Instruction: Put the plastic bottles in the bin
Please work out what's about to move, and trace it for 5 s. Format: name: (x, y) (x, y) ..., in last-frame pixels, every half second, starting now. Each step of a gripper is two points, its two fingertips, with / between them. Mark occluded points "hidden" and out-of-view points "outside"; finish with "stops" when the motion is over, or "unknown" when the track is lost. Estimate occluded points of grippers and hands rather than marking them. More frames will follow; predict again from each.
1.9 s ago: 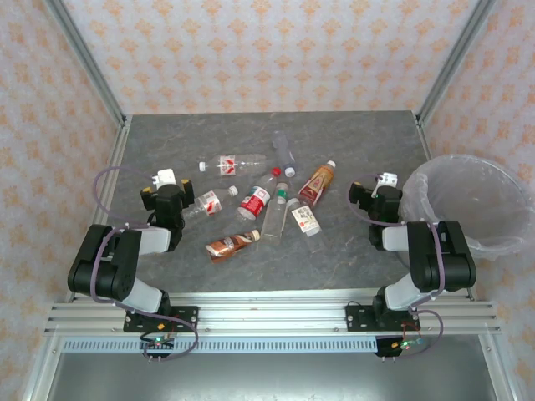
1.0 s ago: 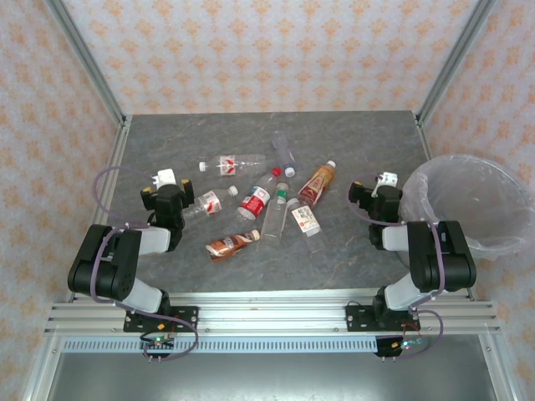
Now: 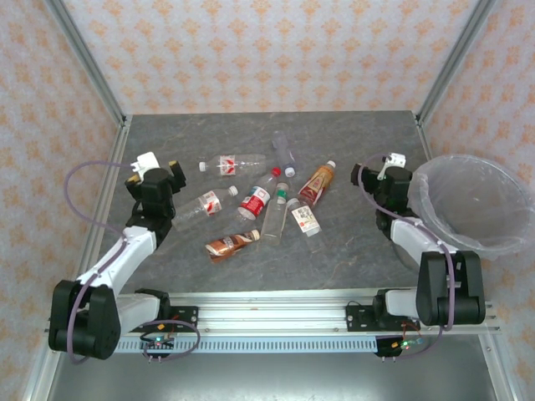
clear bottle with red-and-white label: (203, 207) (203, 207) (203, 207) (199, 199) (200, 195) (201, 192) (199, 190) (197, 189) (199, 187) (203, 173) (245, 170)
robot's left gripper: (138, 177)/(169, 165) (154, 192)/(183, 178) (179, 209)/(210, 205) (179, 204)/(208, 209) (183, 197)/(213, 193) (192, 198)/(213, 178) (197, 204)/(215, 187) (196, 208)/(212, 200) (196, 201)/(211, 195) (196, 190)/(211, 185) (238, 184)/(249, 184)
robot's right gripper: (361, 166)/(389, 173) (343, 162)/(367, 171) (339, 165)/(363, 174) (338, 165)/(361, 174) (337, 165)/(360, 175) (335, 167)/(358, 176) (335, 166)/(359, 174) (336, 166)/(359, 175) (336, 161)/(355, 174) (323, 159)/(338, 176) (301, 143)/(314, 162)

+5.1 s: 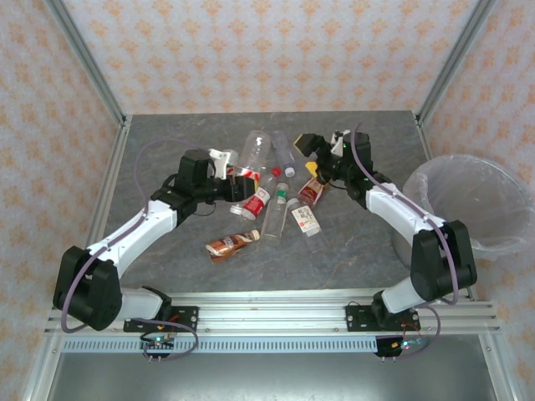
clear bottle with red-and-white label: (251, 170) (267, 164) (274, 170) (284, 171) (306, 168) (327, 165) (394, 164) hidden hidden (441, 195) hidden
bin with clear plastic liner: (462, 213) (462, 213) (462, 213) (462, 213) (462, 213) (462, 213) (462, 213) (462, 213) (461, 212) (459, 209) (451, 199)
robot's left gripper: (246, 184)/(257, 185) (262, 178)/(272, 181) (265, 187)/(276, 190) (269, 189)/(281, 193) (265, 185)/(284, 194) (232, 165)/(256, 170) (213, 168)/(241, 169) (213, 169)/(241, 169) (208, 169)/(236, 167) (199, 173)/(228, 167) (196, 172)/(224, 165)
robot's right gripper: (295, 144)/(306, 164) (289, 140)/(299, 157) (284, 139)/(298, 154) (283, 146)/(295, 159) (286, 150)/(296, 159) (317, 141)/(332, 147) (406, 122)/(432, 128) (487, 131)/(518, 143) (482, 144)/(507, 155) (448, 166)/(470, 176) (418, 166)/(445, 179)

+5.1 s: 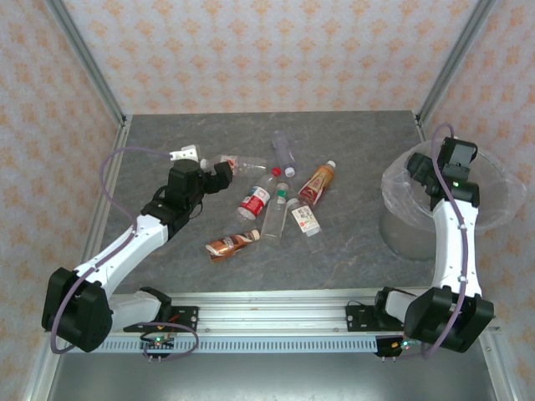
robot's left gripper: (195, 172)/(224, 165) (192, 173)/(220, 165) (188, 177)/(216, 168) (182, 179)/(211, 169) (178, 182)/(207, 171) (179, 183)/(207, 171) (178, 184)/(206, 173) stops
robot's right gripper: (417, 165)/(447, 179) (441, 159)/(473, 180) (424, 136)/(458, 157) (346, 140)/(379, 143) (304, 168)/(335, 162) (302, 198)/(330, 192) (302, 208)/(329, 202) (294, 222)/(320, 215) (295, 230)/(316, 227) (300, 226)/(315, 224) (307, 215)/(318, 214)

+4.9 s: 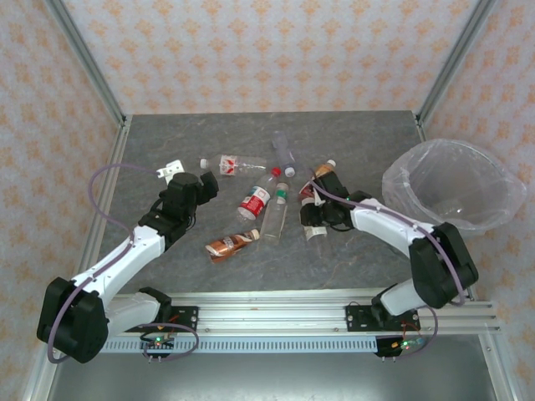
clear bottle with white label: (315, 229) (319, 218) (346, 187) (372, 156) (396, 128) hidden hidden hidden hidden hidden hidden
robot's left gripper: (178, 188)/(207, 176) (178, 188)/(206, 176) (179, 188)/(207, 176) (180, 188)/(208, 177) (180, 188)/(208, 177) (180, 188)/(208, 176) (183, 188)/(211, 177) (188, 190)/(216, 180) (187, 207)/(216, 198) (194, 219)/(222, 210) (196, 232)/(224, 224)
robot's right gripper: (305, 218)/(316, 217) (307, 206)/(318, 204) (312, 180)/(323, 179) (339, 139)/(353, 138) (395, 108)/(411, 112) (457, 117)/(474, 124) (463, 145)/(479, 150) (448, 170)/(463, 173) (448, 169)/(468, 175) (446, 162)/(479, 177) (433, 150)/(467, 169)

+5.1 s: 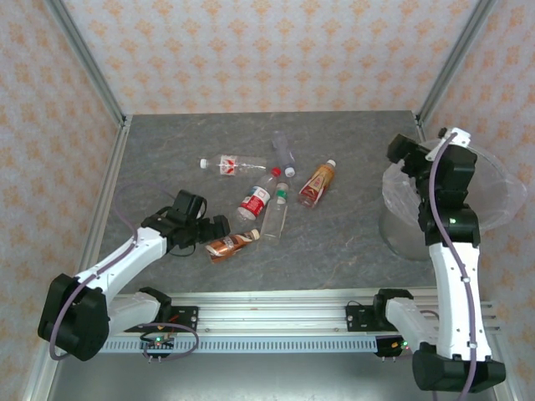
brown coffee bottle: (231, 246) (231, 246) (235, 245) (239, 246) (240, 243) (239, 237) (237, 232) (239, 223) (245, 213) (249, 208) (253, 208)
robot's left gripper: (197, 237)/(224, 229) (206, 249)/(234, 246) (214, 252)/(241, 254) (225, 252)/(250, 263) (228, 255)/(247, 265) (228, 257)/(243, 265) (222, 252)/(238, 258) (227, 237)/(243, 242) (237, 227)/(252, 230) (248, 224)/(262, 229) (250, 222)/(265, 227)
robot's right gripper: (403, 138)/(436, 153) (325, 137)/(357, 139) (300, 147)/(333, 142) (304, 143)/(338, 138) (308, 144)/(342, 139) (310, 144)/(345, 139) (308, 142)/(343, 139) (295, 154)/(325, 157) (269, 173)/(288, 176) (250, 182)/(265, 184) (255, 178)/(261, 180)

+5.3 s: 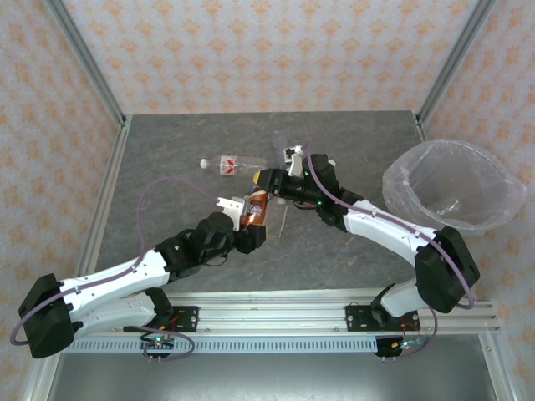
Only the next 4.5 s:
brown coffee bottle: (255, 207) (262, 205) (276, 198) (296, 188) (325, 175) (371, 165) (421, 161) hidden (456, 167) (439, 179)
robot's left gripper: (250, 222)/(265, 227) (242, 218)/(268, 225) (228, 211)/(257, 215) (205, 215)/(236, 211) (198, 219)/(229, 213) (198, 221)/(229, 216) (199, 222)/(230, 216) (200, 220)/(230, 213) (195, 220)/(225, 211) (193, 220)/(223, 210)
robot's right gripper: (255, 178)/(261, 179) (261, 177)/(267, 179) (280, 167)/(288, 168) (296, 159)/(305, 159) (327, 146)/(337, 145) (370, 130)/(383, 130) (432, 126)/(448, 128) (466, 116)/(480, 120) (474, 133)/(488, 137) (441, 154)/(453, 158)

